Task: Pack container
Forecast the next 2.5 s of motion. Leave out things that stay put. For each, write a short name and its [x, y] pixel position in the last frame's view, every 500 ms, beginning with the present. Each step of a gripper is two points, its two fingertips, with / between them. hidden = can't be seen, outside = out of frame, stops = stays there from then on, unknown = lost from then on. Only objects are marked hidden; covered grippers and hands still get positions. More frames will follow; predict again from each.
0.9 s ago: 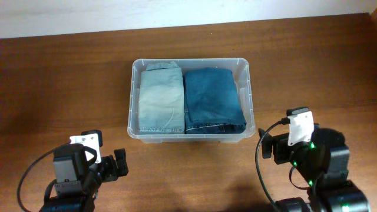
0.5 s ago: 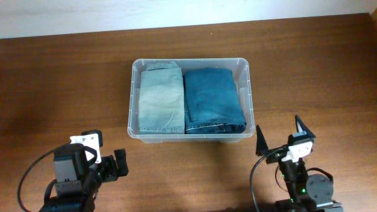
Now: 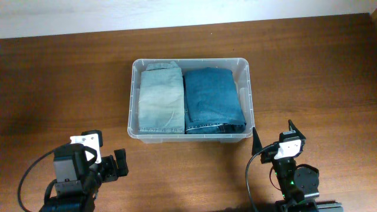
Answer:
robot's left gripper: [92, 157]/[124, 151] [92, 157]/[124, 151] [87, 142]/[120, 140] [88, 139]/[121, 138] stops

